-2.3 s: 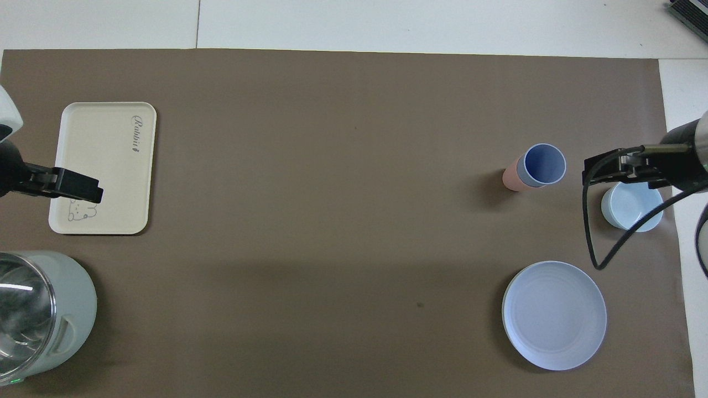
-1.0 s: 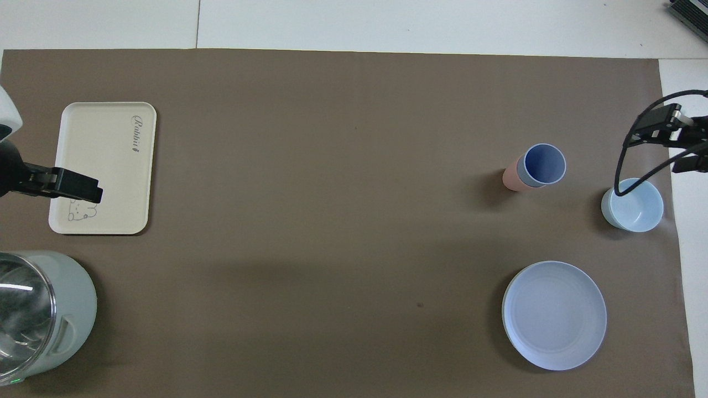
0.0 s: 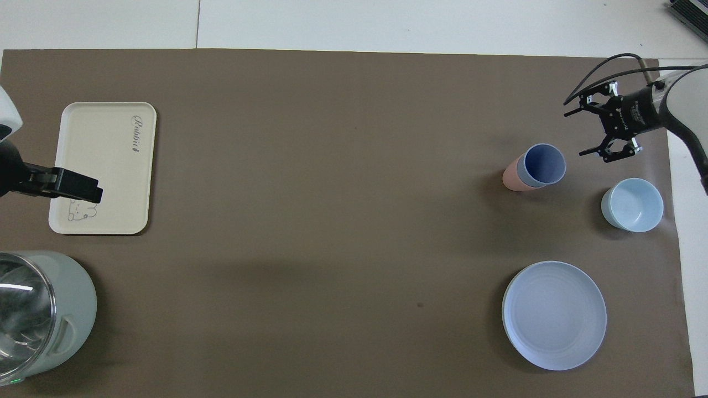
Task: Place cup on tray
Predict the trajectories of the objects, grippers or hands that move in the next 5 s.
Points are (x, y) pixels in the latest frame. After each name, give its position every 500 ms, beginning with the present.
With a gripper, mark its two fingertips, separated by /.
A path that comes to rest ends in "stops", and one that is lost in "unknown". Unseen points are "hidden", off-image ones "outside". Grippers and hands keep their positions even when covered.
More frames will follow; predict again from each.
blue cup: (537, 167) (537, 167) (537, 167) (537, 167) (531, 168) (514, 170) (470, 171) (399, 170) (359, 169) (362, 165) (363, 163)
pink cup: (527, 172) (527, 172) (527, 172) (527, 172) (522, 173) (508, 175) (468, 175) (400, 173) (361, 171) (365, 169) (365, 167)
robot's left gripper: (96, 196)/(37, 190) (96, 196)/(37, 190) (95, 196)/(37, 190) (95, 196)/(37, 190) (95, 196)/(37, 190) (95, 196)/(37, 190) (99, 194)/(40, 192) (244, 178)/(193, 196) (309, 176)/(274, 196) (332, 156)/(303, 177) (355, 166)/(328, 184)
robot's right gripper: (583, 150)/(569, 115) (547, 170)/(535, 136) (546, 182)/(532, 148) (539, 189)/(525, 154) (526, 188)/(514, 156) (498, 195)/(486, 164) (438, 193)/(424, 159) (372, 194)/(362, 157) (371, 192)/(363, 154) stops

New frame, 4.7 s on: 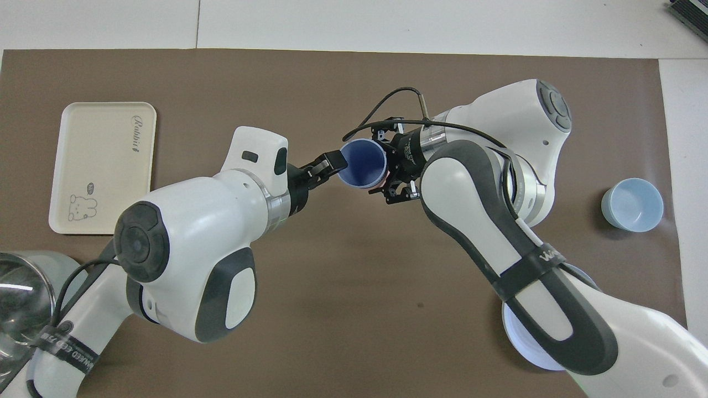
blue cup: (363, 164) (363, 162) (364, 158) (366, 153) (348, 162) (176, 143) (99, 165) (82, 171) (87, 166) stops
pink cup: (365, 168) (365, 167) (368, 163) (373, 158) (430, 137) (498, 143) (528, 157) (534, 167) stops
robot's left gripper: (342, 161)/(314, 180) (359, 165)/(331, 183) (346, 165)/(343, 167) (351, 161)/(348, 163) (309, 169)/(307, 171) (108, 149)/(106, 150) (39, 179)/(37, 180) (69, 172)/(63, 174) (52, 153)/(7, 156) (124, 163)/(72, 156) (118, 174)/(62, 170)
robot's right gripper: (372, 188)/(364, 150) (372, 187)/(365, 149) (375, 181)/(368, 143) (382, 176)/(376, 137) (433, 157)/(435, 120) (498, 166)/(503, 132) (533, 182)/(539, 150) (523, 185)/(527, 153) (533, 183)/(540, 145) (579, 182)/(578, 141) (601, 193)/(569, 165)

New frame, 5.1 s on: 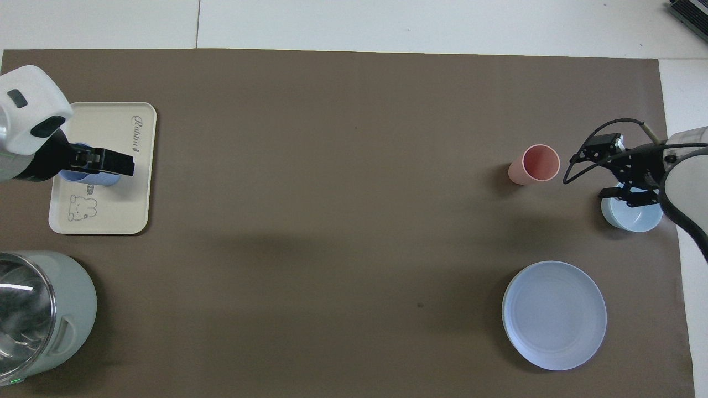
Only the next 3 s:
robot's left gripper: (97, 183)/(35, 177) (86, 189)/(22, 183) (82, 180)/(18, 174) (85, 176)/(23, 170) (91, 174)/(30, 168) stops
robot's right gripper: (606, 196)/(565, 176) (625, 183)/(571, 178) (653, 168)/(590, 166) (653, 167)/(590, 165) (662, 164)/(599, 160) (662, 175)/(599, 172) (664, 183)/(601, 179)

